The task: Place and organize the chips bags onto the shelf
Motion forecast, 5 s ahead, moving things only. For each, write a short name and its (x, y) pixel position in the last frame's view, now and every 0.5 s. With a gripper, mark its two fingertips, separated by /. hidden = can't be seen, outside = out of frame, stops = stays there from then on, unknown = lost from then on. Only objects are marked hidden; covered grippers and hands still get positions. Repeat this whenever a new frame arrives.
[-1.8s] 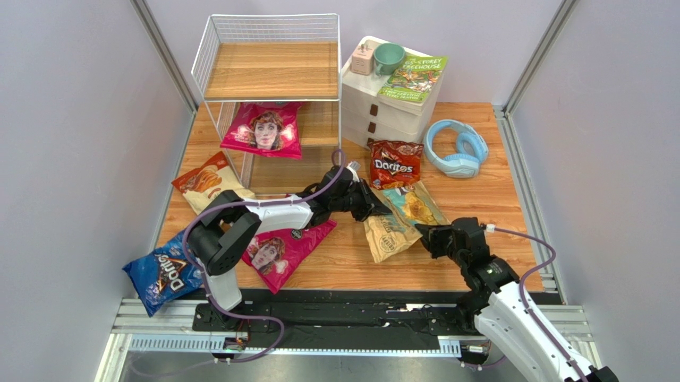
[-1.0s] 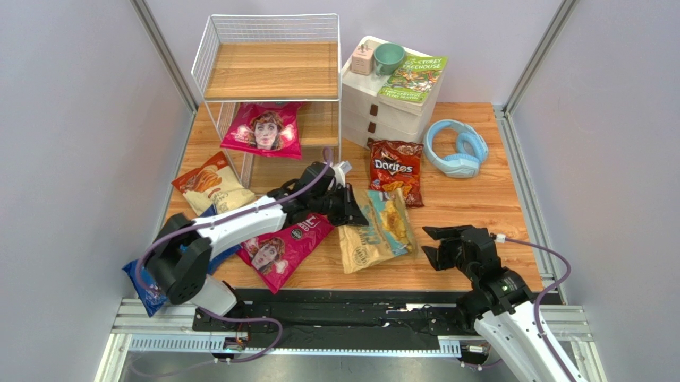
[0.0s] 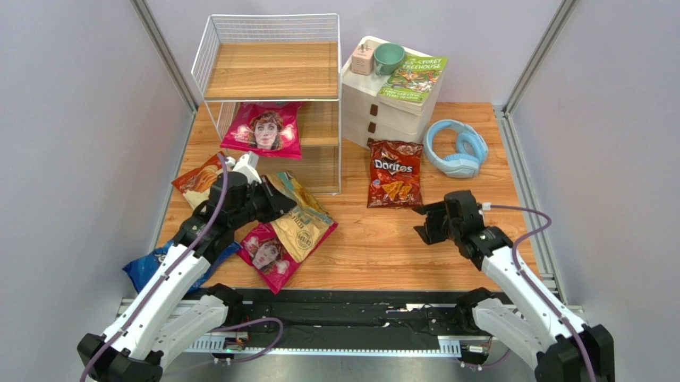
tan and teal chips bag: (294, 215) (272, 195) (273, 190) (278, 182) (284, 179) (286, 187) (288, 196) (291, 194) (290, 188) (287, 188) (283, 194)
left gripper: (296, 203)/(294, 206) (275, 181)/(273, 185) (277, 178)/(275, 182) (279, 167)/(277, 172) (283, 164)/(281, 168) (282, 176)/(280, 180) (279, 194)/(277, 197) (281, 199)/(279, 203) (280, 194)/(277, 199) (282, 188)/(267, 212) (281, 195)/(261, 224)
right gripper: (413, 209)/(414, 228) (405, 191)/(408, 210) (401, 187)/(406, 206) (401, 191)/(406, 209) (401, 193)/(406, 211) (401, 194)/(405, 213) (400, 197)/(403, 215) stops

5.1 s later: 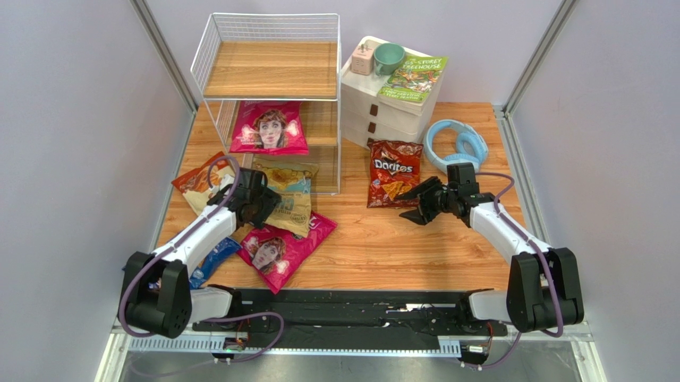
tan and teal chips bag: (282, 196) (286, 191) (286, 191) (287, 190) (291, 188) (289, 181) stops
left gripper: (280, 197)/(260, 227) (285, 186)/(262, 218) (282, 201)/(260, 233) (277, 208)/(267, 222) (279, 211)/(274, 218) (278, 201)/(273, 208) (280, 199)/(276, 207) (284, 196)/(278, 208) (284, 186)/(273, 214) (272, 172)/(254, 205) (273, 183)/(252, 208)

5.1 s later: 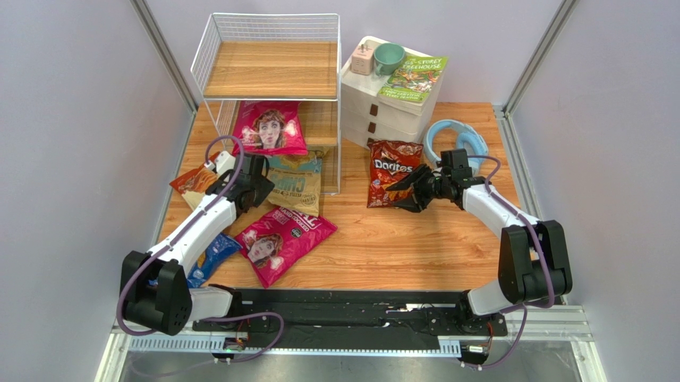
tan and teal chips bag: (292, 178) (291, 179) (289, 179) (287, 181) (287, 183) (286, 183) (285, 181) (285, 180) (285, 180) (283, 181) (279, 183)
left gripper: (274, 186)/(253, 209) (277, 196)/(258, 220) (275, 201)/(261, 221) (267, 207)/(259, 220) (265, 210)/(257, 219) (267, 207)/(259, 216) (264, 202)/(257, 212) (262, 194)/(254, 206) (265, 190)/(252, 212) (267, 188)/(246, 224) (258, 204)/(235, 236)
right gripper: (386, 189)/(393, 205) (386, 191)/(391, 207) (387, 194)/(392, 210) (386, 197)/(392, 213) (386, 197)/(392, 213) (386, 197)/(392, 213) (386, 196)/(392, 212) (380, 194)/(387, 210) (354, 193)/(364, 208) (315, 206)/(328, 216) (309, 204)/(324, 211)

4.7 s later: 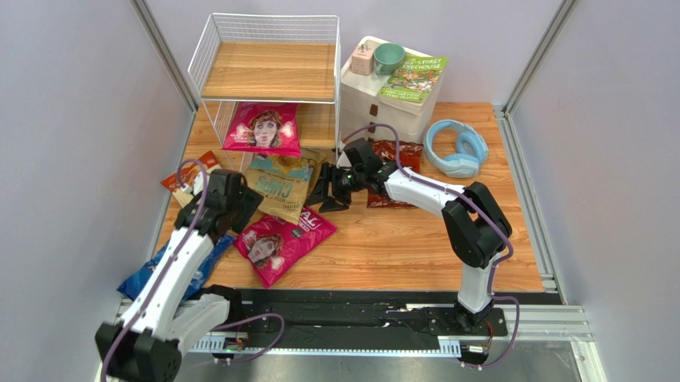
left gripper: (263, 197)/(239, 232) (253, 209)/(232, 238) (247, 219)/(225, 245) (245, 223)/(222, 249) (242, 218)/(219, 246) (242, 217)/(219, 246) (241, 220)/(216, 249) (241, 224)/(215, 252) stops
right gripper: (306, 204)/(320, 211) (312, 204)/(327, 210) (318, 196)/(334, 203) (330, 194)/(345, 203) (306, 207)/(322, 217) (303, 192)/(313, 214) (302, 182)/(307, 210) (294, 183)/(296, 209) (296, 180)/(296, 205) (297, 174)/(298, 198) (302, 172)/(300, 198)

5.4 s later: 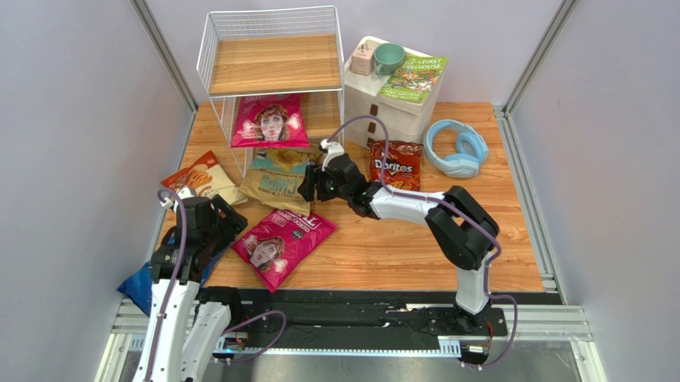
red Doritos bag: (395, 174) (395, 174) (395, 174) (398, 186) (403, 208) (406, 225) (405, 224) (402, 223) (396, 220) (393, 219) (389, 219)
left gripper: (248, 222)/(221, 250) (255, 223)/(230, 248) (267, 226)/(241, 244) (289, 232)/(263, 241) (311, 237)/(286, 239) (324, 238)/(299, 238) (329, 238)/(304, 236) (334, 239)/(309, 236) (338, 240)/(313, 236) (339, 240)/(313, 234) (343, 237)/(318, 234)
right gripper: (306, 171)/(302, 197) (358, 155)/(350, 183) (403, 143)/(393, 172) (391, 162)/(385, 192) (395, 181)/(389, 214) (410, 171)/(397, 206) (419, 185)/(404, 219) (425, 198)/(408, 228) (426, 195)/(408, 223) (425, 197)/(407, 220) (420, 203)/(405, 219)

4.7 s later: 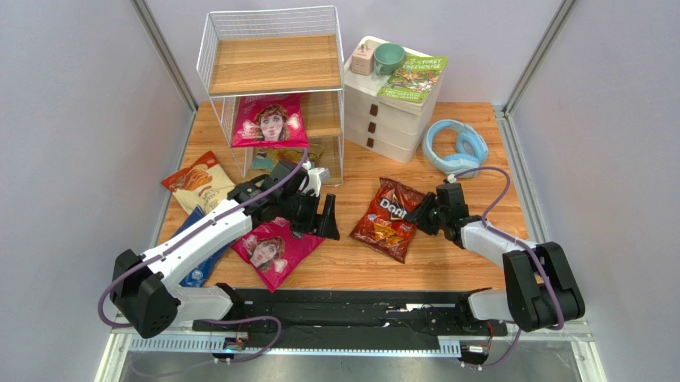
red Doritos bag: (391, 219) (387, 219) (387, 230) (387, 240) (386, 240) (386, 239) (380, 229) (377, 216) (376, 212) (371, 218) (367, 224)
left gripper: (339, 239)/(313, 233) (346, 237)/(321, 235) (353, 238)/(330, 236) (364, 242)/(343, 240) (371, 244)/(355, 243) (373, 244)/(365, 244) (367, 234)/(363, 236) (366, 221)/(363, 224) (368, 219)/(364, 222) (360, 228)/(357, 231) (355, 234)/(351, 237)
right gripper: (424, 198)/(406, 220) (417, 206)/(404, 218) (411, 218)/(402, 226) (406, 222)/(397, 231) (404, 218)/(394, 231) (406, 197)/(391, 223) (403, 218)/(406, 242) (394, 240)/(405, 262) (386, 240)/(394, 263) (384, 236)/(392, 258) (377, 235)/(385, 257)

